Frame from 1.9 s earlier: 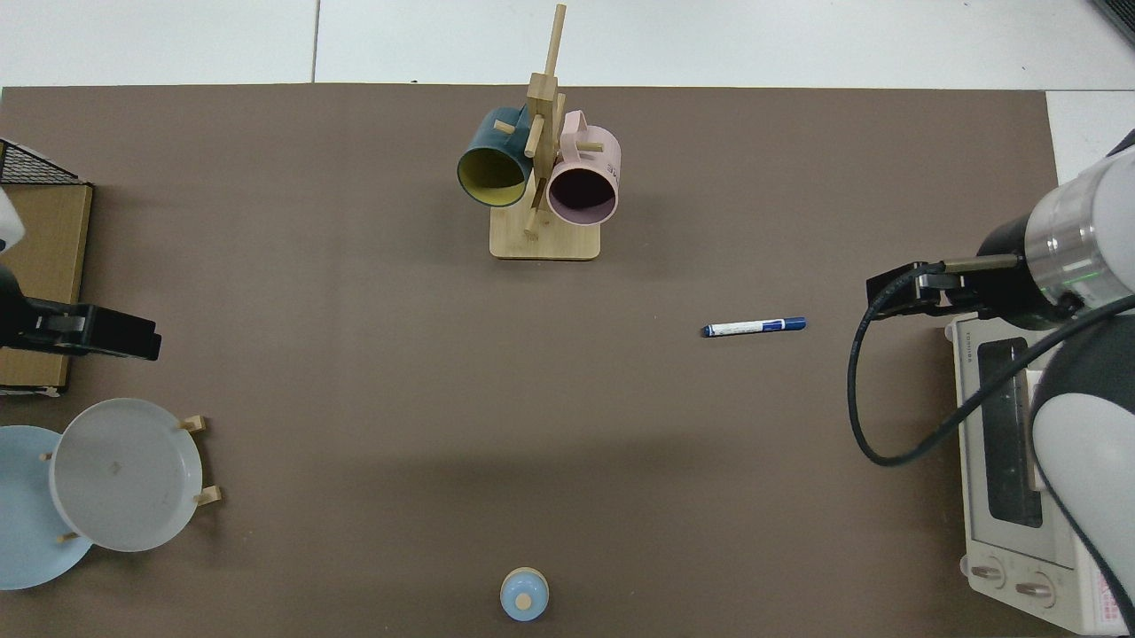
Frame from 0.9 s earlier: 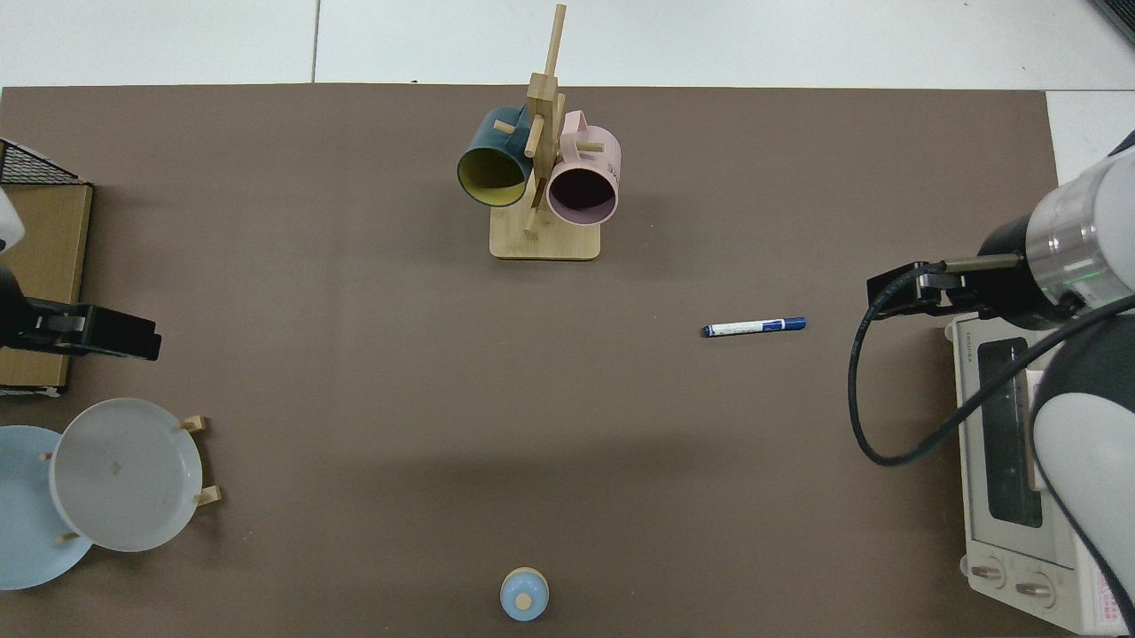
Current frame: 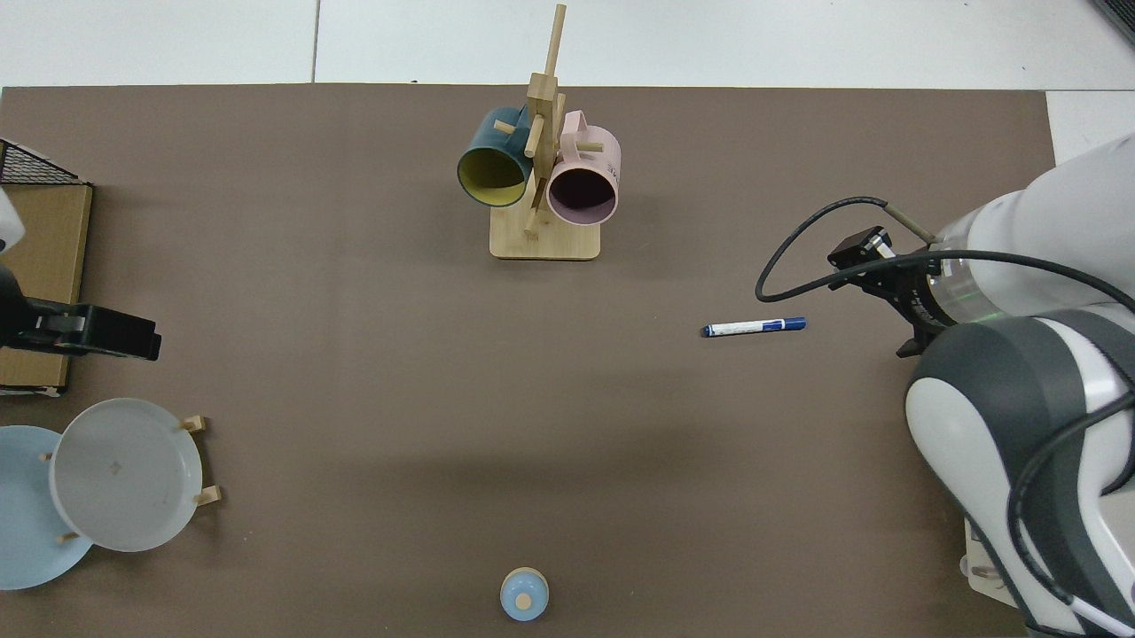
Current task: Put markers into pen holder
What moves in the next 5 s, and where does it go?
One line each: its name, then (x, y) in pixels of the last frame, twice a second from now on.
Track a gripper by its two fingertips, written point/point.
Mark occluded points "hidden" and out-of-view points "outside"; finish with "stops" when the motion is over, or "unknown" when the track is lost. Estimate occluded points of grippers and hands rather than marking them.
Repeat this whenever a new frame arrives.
white marker with blue cap: (754, 328) (754, 328) (754, 328) (754, 328) (754, 328) (754, 328) (754, 328) (753, 328) (764, 336) (789, 369) (740, 413)
left gripper: (156, 330)/(156, 353) (156, 330)/(156, 353) (156, 330)/(156, 353) (156, 330)/(156, 353) (158, 330)/(158, 353) (159, 330)/(159, 353) (160, 330)/(160, 353) (158, 331)/(158, 355) (155, 333)/(155, 358) (158, 334)/(157, 359) (186, 347)/(179, 373)
right gripper: (830, 259)/(897, 351) (821, 276)/(854, 356) (818, 274)/(841, 351) (752, 289)/(766, 354) (752, 292)/(764, 354) (752, 298)/(763, 353) (753, 303)/(763, 351) (758, 311)/(765, 344) (776, 326)/(779, 343) (804, 355)/(808, 376) (760, 398)/(763, 421)

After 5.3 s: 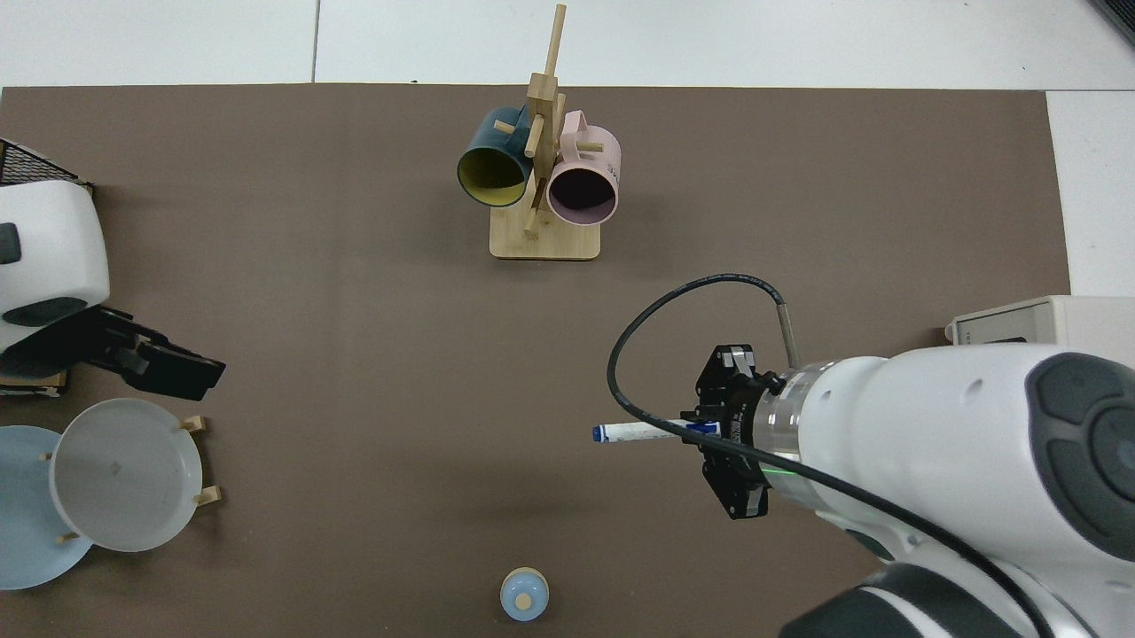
white marker with blue cap: (658, 431) (567, 405) (525, 406) (525, 404) (525, 406) (526, 404) (527, 401) (527, 393) (527, 386) (522, 370) (492, 333)
left gripper: (222, 365)/(206, 392) (234, 288)/(270, 388) (366, 313)/(385, 417) (411, 324)/(425, 425) (501, 356)/(504, 443) (517, 358)/(520, 440) (529, 363)/(531, 436) (525, 369)/(526, 417) (521, 377)/(523, 397) (509, 363)/(512, 383) (467, 330)/(472, 349)
right gripper: (683, 416)/(685, 440) (589, 390)/(592, 412) (548, 391)/(551, 413) (548, 390)/(551, 411) (546, 391)/(549, 413) (545, 388)/(549, 411) (547, 385)/(550, 408) (550, 378)/(554, 400) (553, 369)/(557, 394) (583, 349)/(600, 393) (667, 317)/(719, 379)

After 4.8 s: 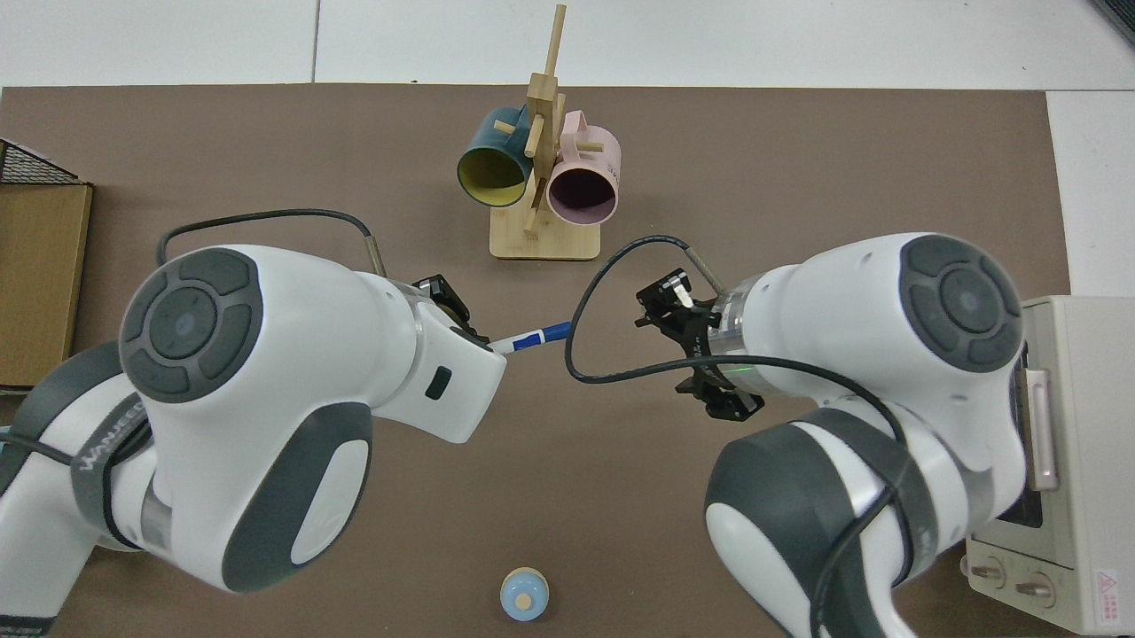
white marker with blue cap: (514, 344) (450, 312) (340, 274) (183, 244) (25, 222) hidden hidden hidden hidden hidden hidden
left gripper: (490, 340)/(495, 360) (423, 311)/(428, 328) (317, 272)/(323, 290) (162, 241)/(167, 258) (5, 218)/(11, 236) outside outside outside outside outside outside
right gripper: (637, 321)/(677, 388) (726, 310)/(798, 362) (813, 296)/(820, 325) (855, 288)/(858, 319) (876, 277)/(879, 308) (883, 271)/(885, 305) (877, 270)/(879, 305) (864, 273)/(866, 307) stops

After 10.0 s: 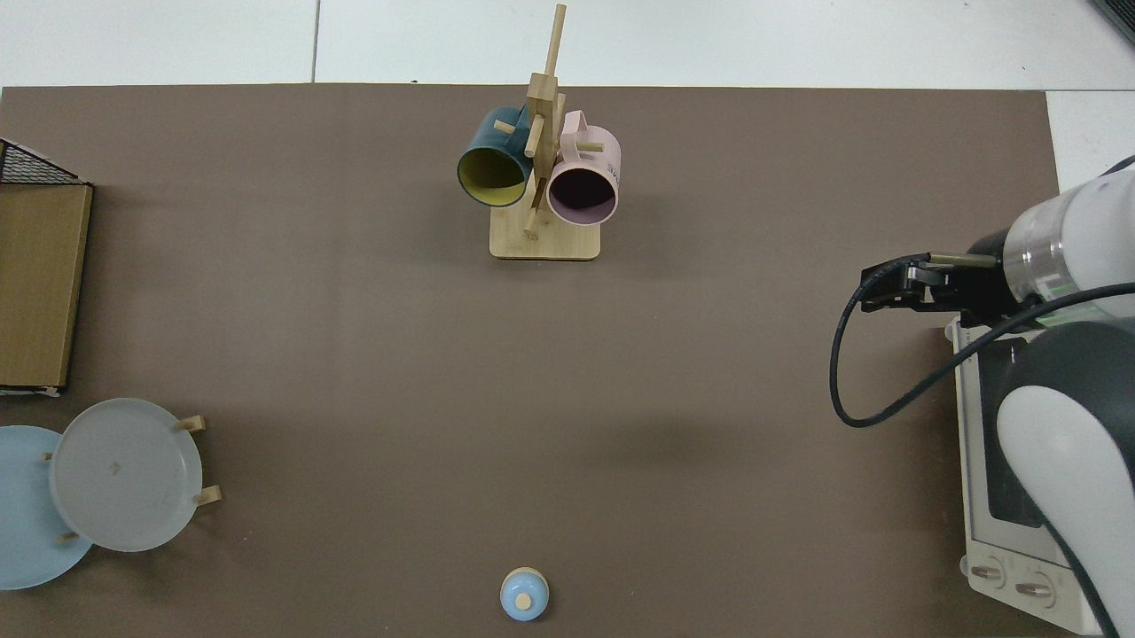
left gripper: outside outside outside outside outside outside (144, 328)/(137, 351) (146, 314)/(139, 337) (139, 294)/(135, 317) stops

